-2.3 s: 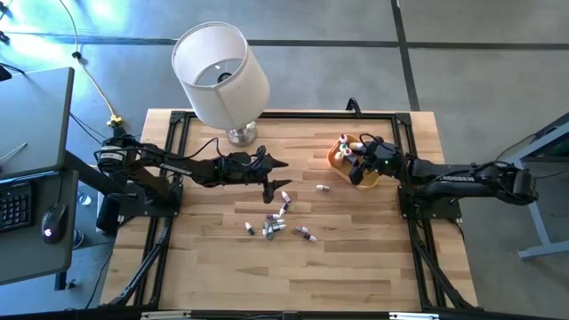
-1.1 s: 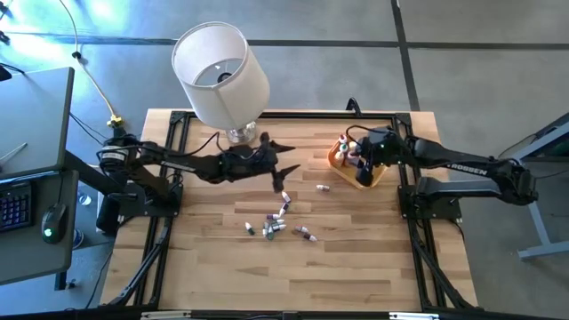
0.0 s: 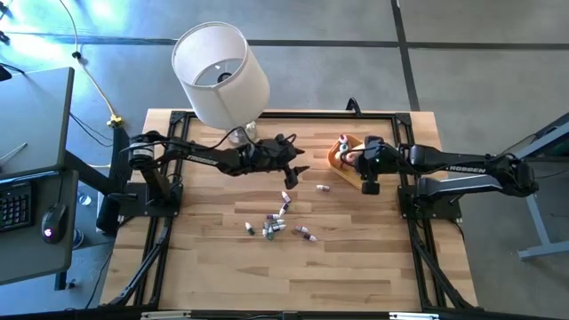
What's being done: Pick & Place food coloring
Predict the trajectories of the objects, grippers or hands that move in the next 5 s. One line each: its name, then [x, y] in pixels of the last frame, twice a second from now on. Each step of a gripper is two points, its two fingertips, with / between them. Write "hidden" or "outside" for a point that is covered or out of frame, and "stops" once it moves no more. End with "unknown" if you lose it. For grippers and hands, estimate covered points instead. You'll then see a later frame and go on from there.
yellow food coloring bottle: [358, 148] [361, 146] hidden hidden hidden hidden hidden hidden hidden [344, 161] [344, 161]
robot's right gripper: [353, 171]/[354, 163] [355, 164]/[356, 156] [354, 179]/[354, 172] [362, 177]/[362, 172] [360, 180]/[360, 180] [358, 173]/[358, 167] [359, 169]/[359, 169] [362, 162]/[362, 158] [359, 174]/[359, 166] [363, 167]/[362, 164] [363, 164]/[363, 163]

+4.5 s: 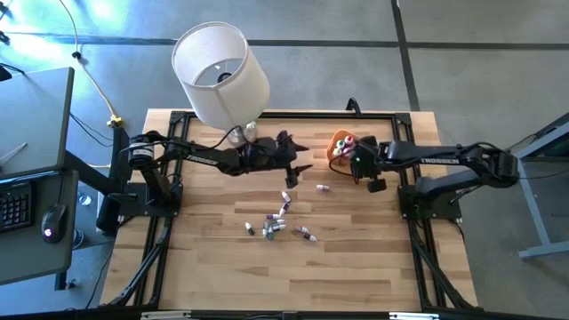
robot's left gripper: [309, 150]/[313, 165] [308, 151]/[312, 166] [316, 158]/[317, 174] [310, 134]/[317, 149] [324, 138]/[330, 152] [330, 139]/[337, 152] [328, 146]/[334, 159] [316, 151]/[321, 166] [285, 134]/[290, 151] [258, 146]/[262, 162] [244, 145]/[251, 159]
robot's right gripper: [363, 167]/[362, 164] [363, 164]/[363, 163] [360, 173]/[360, 172] [352, 175]/[352, 175] [350, 176]/[350, 176] [350, 175]/[350, 175] [350, 176]/[350, 176] [350, 166]/[350, 166] [341, 178]/[341, 177] [336, 168]/[336, 168] [332, 157]/[332, 157]

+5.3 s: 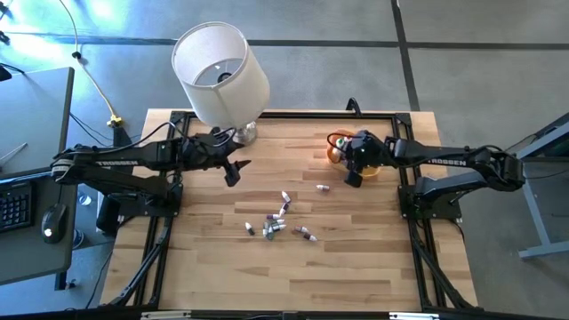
yellow food coloring bottle: hidden hidden [341, 154] [342, 153] [339, 153] [331, 152] [326, 151] [315, 153] [307, 152] stops
robot's left gripper: [244, 145]/[251, 160] [248, 141]/[255, 155] [247, 138]/[255, 152] [247, 138]/[255, 152] [250, 141]/[257, 155] [274, 146]/[279, 161] [293, 144]/[295, 162] [298, 138]/[299, 158] [298, 137]/[300, 157] [311, 137]/[312, 157] [315, 134]/[317, 153]
robot's right gripper: [341, 163]/[343, 158] [354, 163]/[357, 155] [351, 171]/[352, 163] [352, 166]/[353, 161] [341, 157]/[342, 152] [329, 158]/[329, 152] [327, 156]/[327, 150] [311, 162]/[310, 155] [304, 158]/[303, 150] stops

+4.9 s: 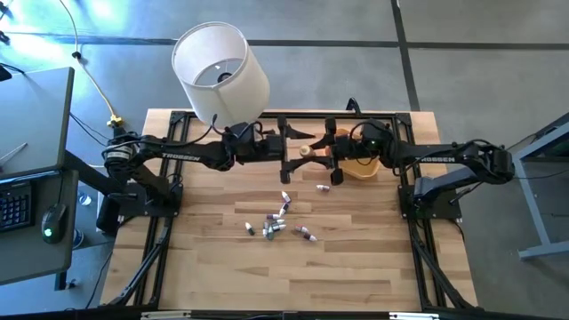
yellow food coloring bottle: [307, 151] [306, 148] [306, 146] [314, 144] [326, 147] [338, 152] stops
robot's left gripper: [315, 135]/[317, 155] [315, 138]/[317, 148] [314, 137]/[316, 147] [321, 137]/[323, 145] [345, 142]/[347, 149] [353, 151]/[355, 157] [347, 147]/[350, 154] [345, 145]/[349, 153] [344, 146]/[349, 154] [344, 144]/[350, 156] [331, 133]/[337, 147]
robot's right gripper: [304, 158]/[303, 150] [303, 153]/[303, 146] [304, 158]/[303, 147] [327, 161]/[330, 151] [361, 140]/[366, 132] [378, 136]/[384, 130] [376, 138]/[382, 132] [374, 139]/[380, 133] [372, 143]/[377, 137] stops

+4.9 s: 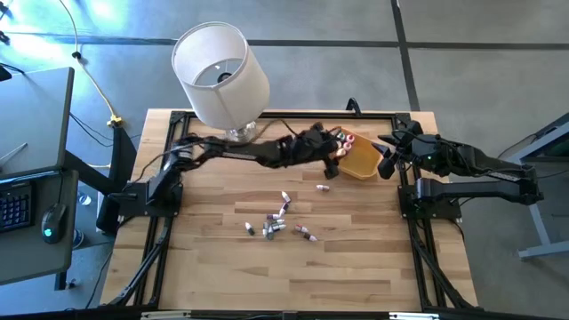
robot's left gripper: [341, 138]/[346, 152] [283, 134]/[287, 149] [259, 162]/[262, 173] [265, 175]/[268, 186] [271, 177]/[273, 189] [274, 176]/[276, 188] [274, 176]/[276, 188] [274, 178]/[277, 189] [275, 181]/[277, 193] [275, 182]/[277, 193] [264, 197]/[264, 208]
robot's right gripper: [371, 144]/[376, 138] [354, 150]/[358, 143] [334, 159]/[336, 151] stops

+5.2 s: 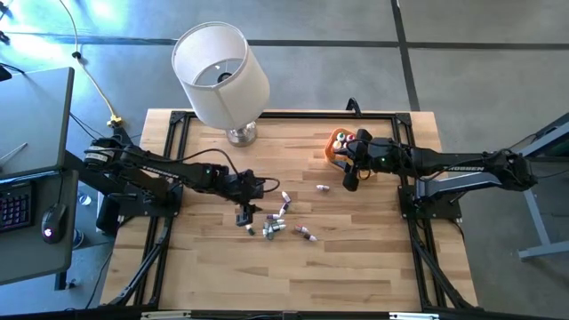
purple food coloring bottle: [273, 216] [273, 216] [273, 216] [275, 215] [297, 199] [324, 181] [351, 162] stops
robot's left gripper: [262, 199]/[262, 210] [271, 208]/[271, 218] [271, 211]/[271, 221] [274, 207]/[274, 217] [277, 210]/[277, 213] [311, 184]/[311, 188] [349, 162]/[349, 165] [351, 151]/[353, 158] [335, 152]/[337, 162] [277, 134]/[280, 145] [268, 152]/[270, 159]
robot's right gripper: [330, 161]/[333, 153] [328, 157]/[330, 149] [328, 157]/[330, 149] [327, 158]/[330, 150] [344, 162]/[347, 155] [368, 167]/[371, 162] [378, 169]/[381, 164] [378, 169]/[381, 163] [377, 160]/[380, 155] [347, 174]/[348, 167] [324, 191]/[324, 184]

